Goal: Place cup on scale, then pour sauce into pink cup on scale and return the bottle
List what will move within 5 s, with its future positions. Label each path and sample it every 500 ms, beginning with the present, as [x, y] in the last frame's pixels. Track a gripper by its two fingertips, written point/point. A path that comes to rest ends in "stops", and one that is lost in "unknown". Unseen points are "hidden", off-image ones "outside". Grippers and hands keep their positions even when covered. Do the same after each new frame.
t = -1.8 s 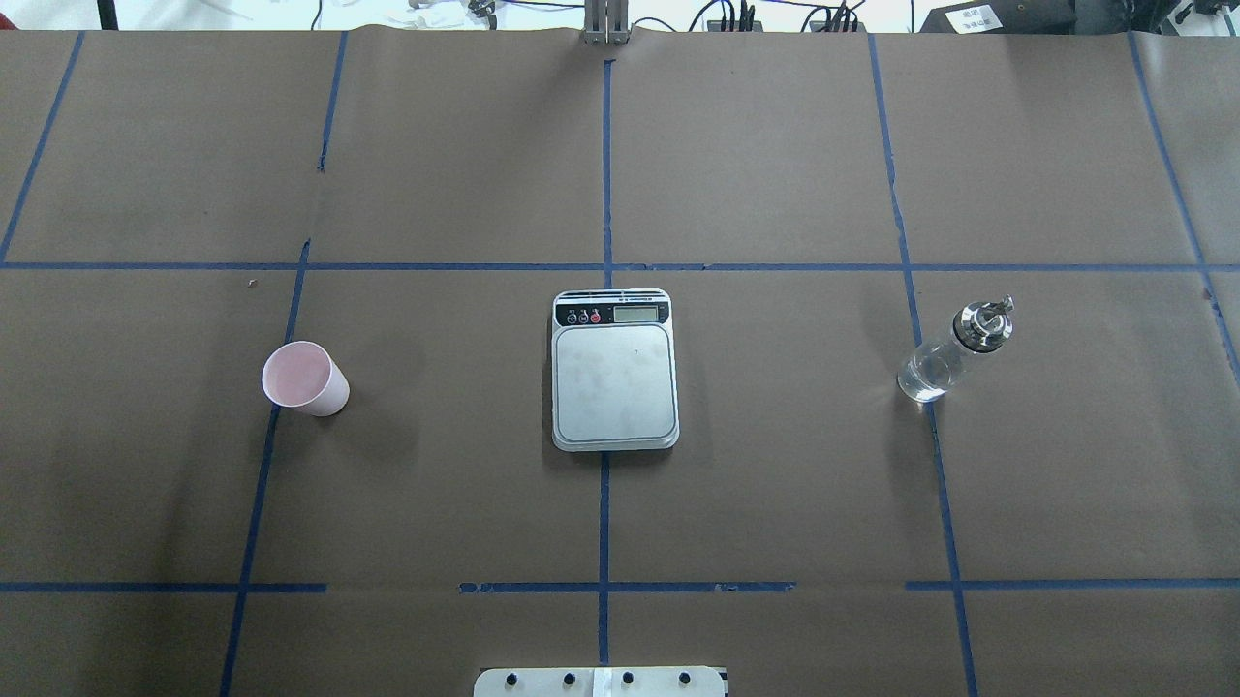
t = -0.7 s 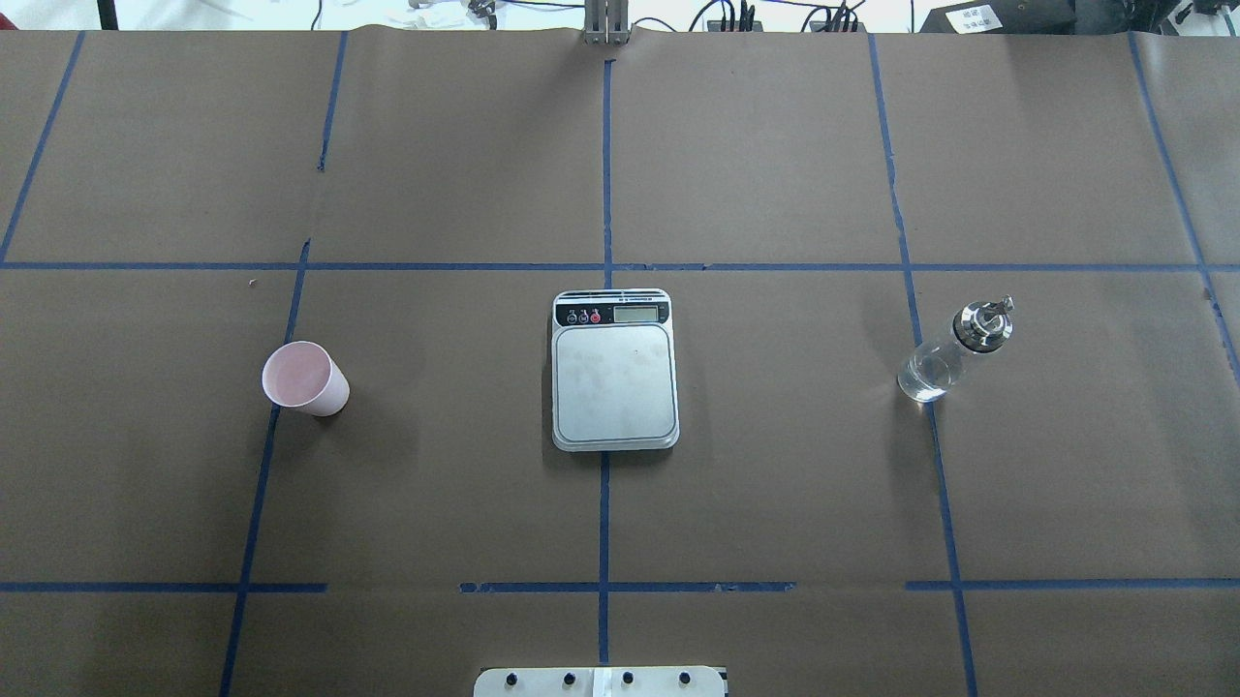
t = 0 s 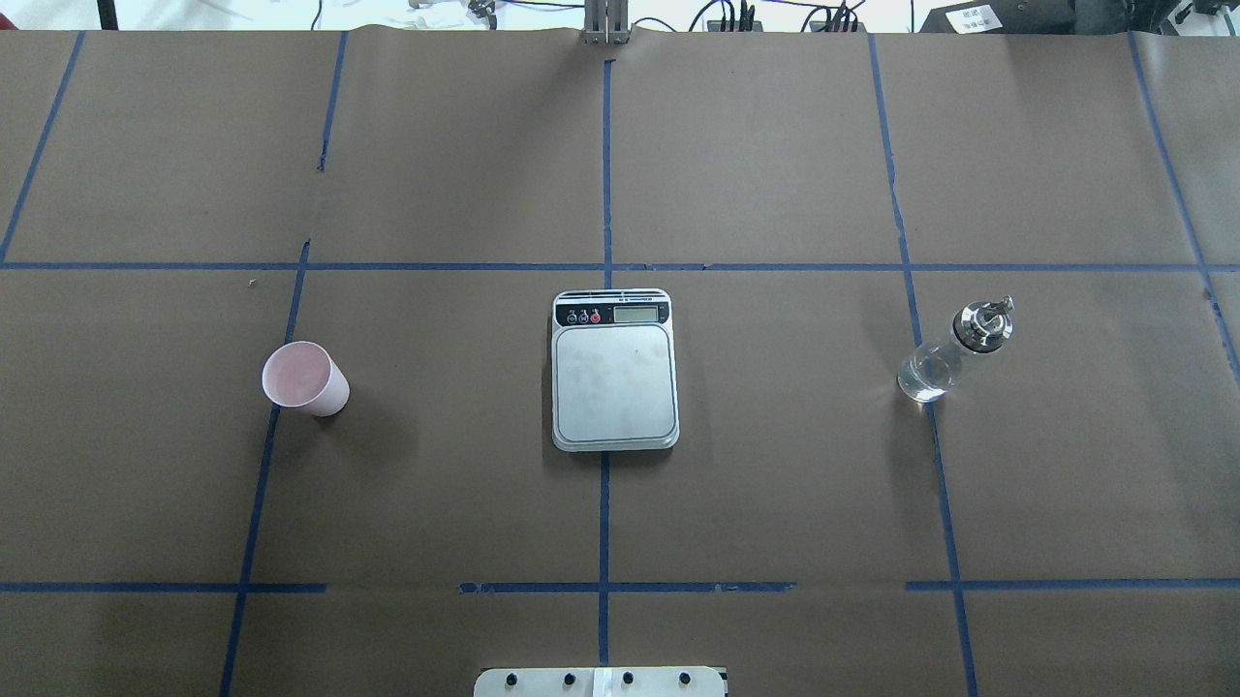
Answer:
pink cup: [304, 379] [304, 379] [304, 379] [304, 379] [304, 379] [304, 379] [311, 377] [321, 380] [405, 344] [511, 338] [609, 346]
robot's left gripper: outside [37, 261]/[115, 261] [166, 344]/[242, 328] [216, 395]/[291, 379] [228, 395]/[301, 380] [238, 394]/[300, 381] [275, 386]/[293, 382] [292, 391]/[294, 390] [364, 356]/[367, 355] [493, 333]/[496, 332] [578, 359]/[580, 358]

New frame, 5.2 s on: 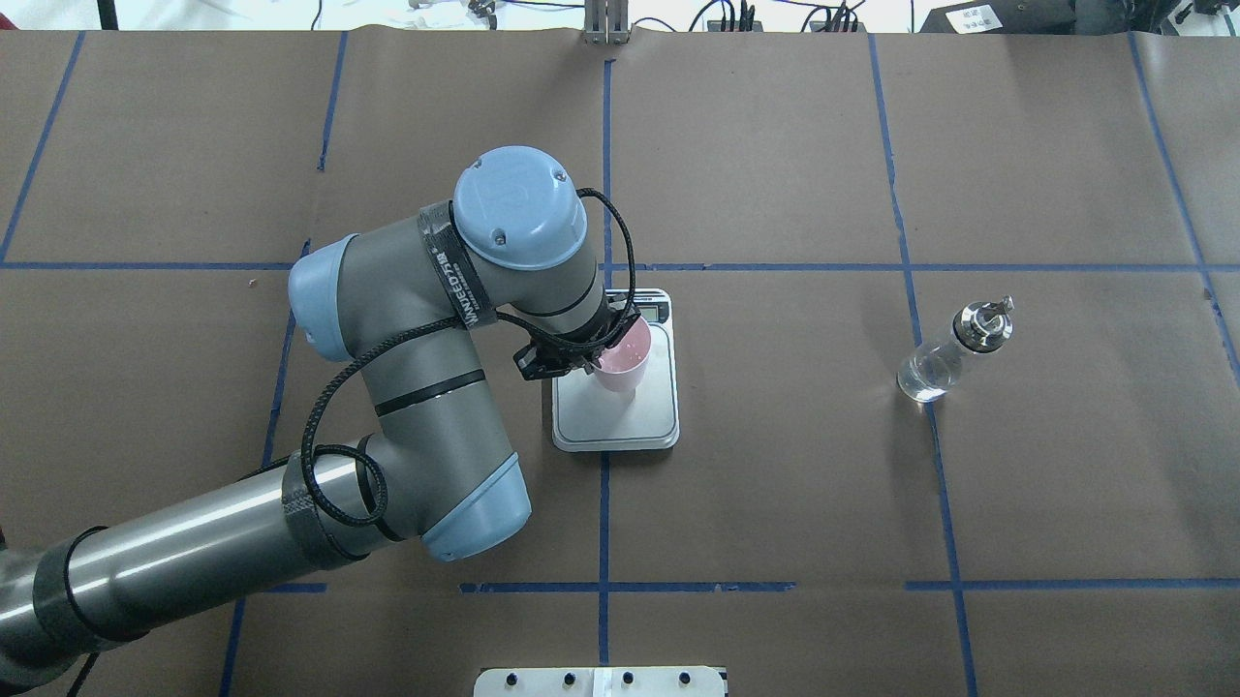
robot's left gripper: [589, 366]/[591, 365] [587, 373]/[590, 371] [568, 381]/[608, 361] [535, 373]/[614, 340] [480, 363]/[564, 330] [412, 359]/[500, 330] [370, 345]/[460, 321] [291, 310]/[386, 299] [128, 256]/[229, 272] outside/[3, 239] outside
robot's right gripper: outside outside outside outside outside [1140, 333]/outside [1018, 386]/[1120, 398] [981, 397]/[1073, 400] [976, 393]/[1058, 393] [979, 382]/[1060, 381] [957, 377]/[1037, 375]

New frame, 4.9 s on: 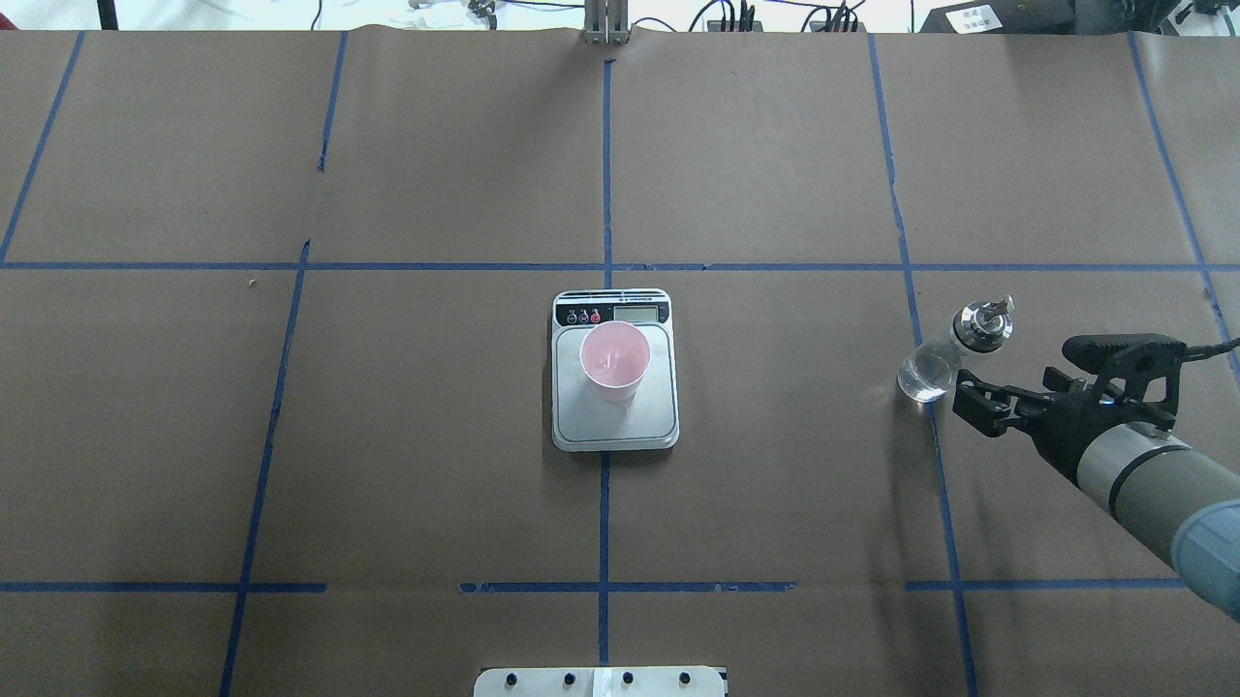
robot's right gripper: [963, 378]/[1043, 376] [934, 371]/[1012, 369] [922, 367]/[998, 366] [913, 366]/[989, 364] [914, 365]/[990, 364] [915, 365]/[990, 366] [906, 365]/[979, 366] [905, 364]/[979, 365] [906, 364]/[980, 365] [910, 359]/[984, 360] [915, 353]/[980, 355]

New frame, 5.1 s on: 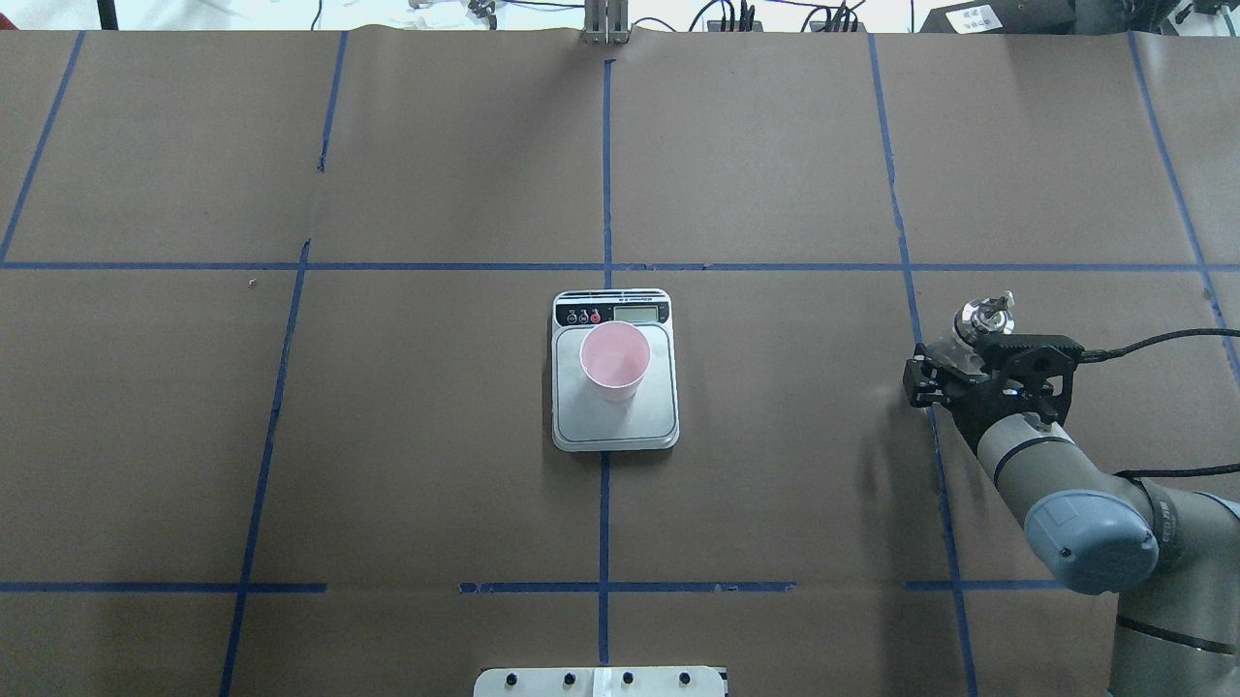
clear glass bottle with metal spout: [957, 348] [945, 315] [899, 267] [841, 237] [809, 247] [786, 255] [779, 258] [772, 261] [765, 262] [758, 260] [751, 254]
robot's right gripper: [918, 351]/[977, 352] [913, 319]/[968, 316] [865, 271]/[923, 255] [821, 247]/[876, 213] [799, 260]/[837, 211] [804, 270]/[821, 219] [807, 277]/[813, 227] [786, 279]/[786, 230] [774, 278]/[769, 230] [770, 273]/[757, 230] [765, 263]/[743, 224]

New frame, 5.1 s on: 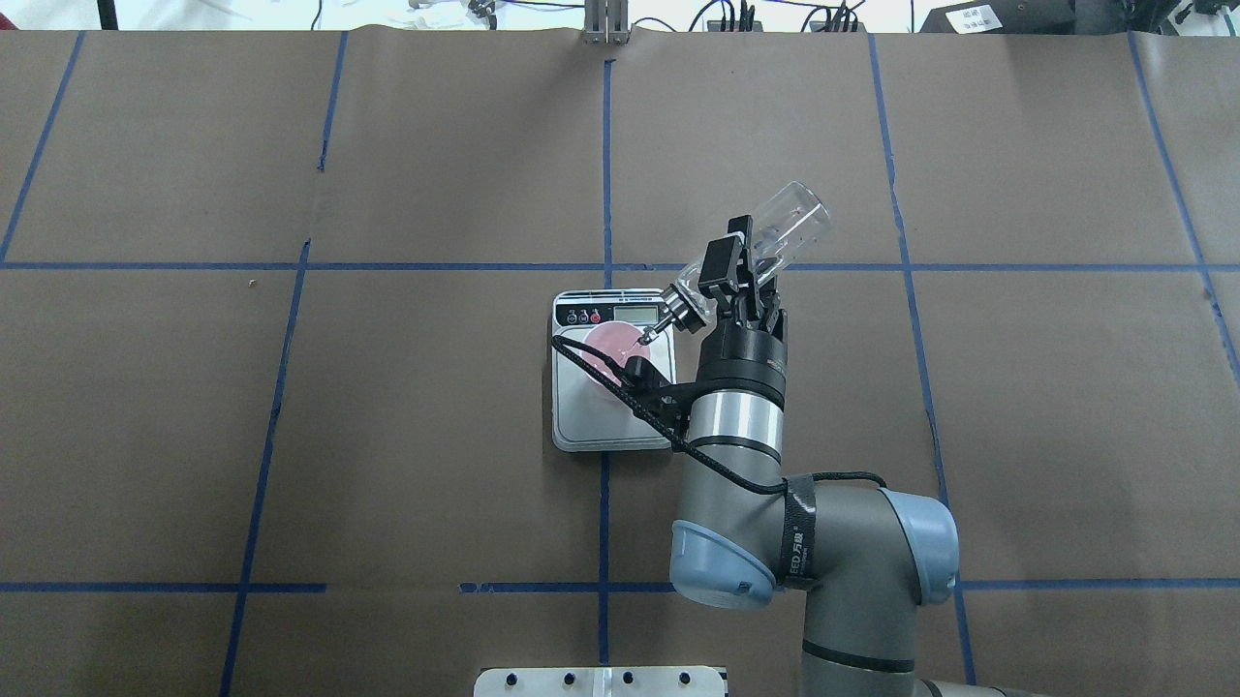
clear glass bottle with metal spout: [750, 254] [753, 247] [756, 242] [754, 240] [753, 247] [750, 256] [749, 261] [748, 265] [773, 259] [818, 252] [865, 257]
robot's right gripper: [766, 261]/[742, 223] [770, 251]/[741, 215] [772, 245]/[741, 210] [769, 245]/[744, 207] [768, 252]/[750, 213] [761, 262]/[753, 223] [751, 275]/[754, 234] [738, 281]/[753, 238] [764, 273]/[799, 227] [796, 273]/[847, 235] [835, 265]/[887, 232]

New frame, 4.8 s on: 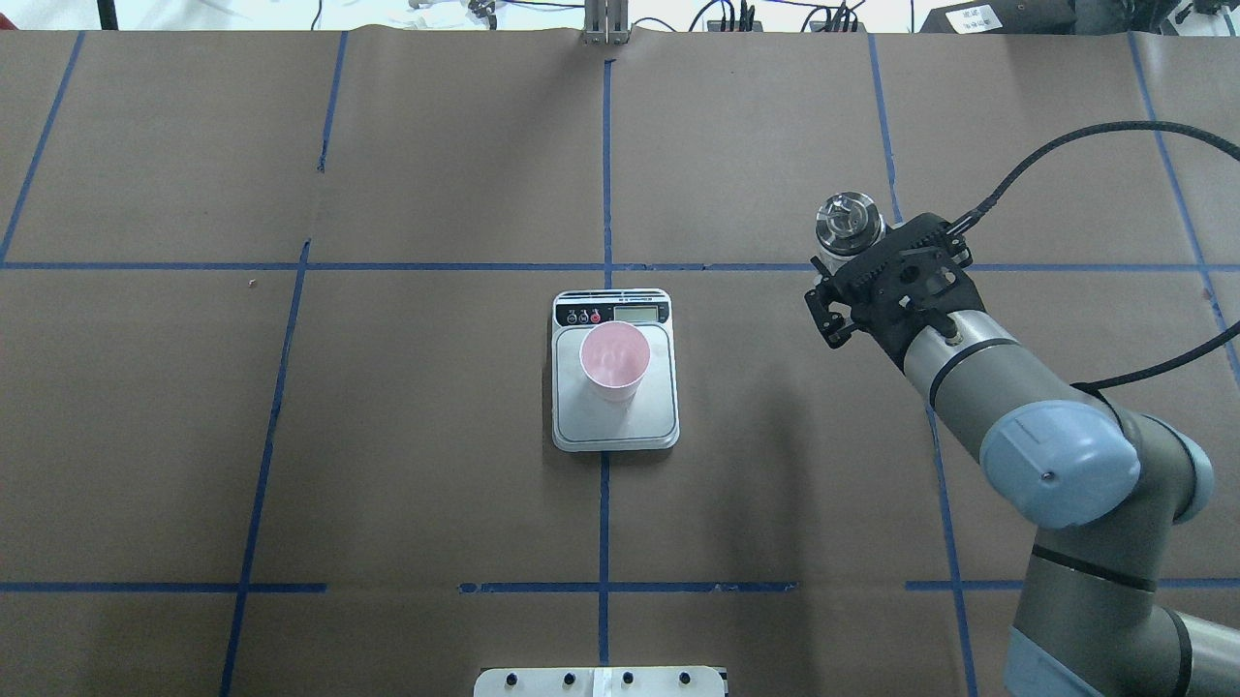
clear glass bottle with metal spout: [849, 248] [888, 270] [910, 285] [924, 290] [936, 292] [942, 294] [943, 299] [944, 300] [944, 300] [941, 307] [940, 311]
robot's right gripper: [818, 263]/[871, 228] [856, 282]/[906, 253] [872, 301]/[919, 279] [891, 306]/[937, 287] [902, 305]/[946, 288] [908, 308]/[952, 292] [912, 312]/[956, 296] stops

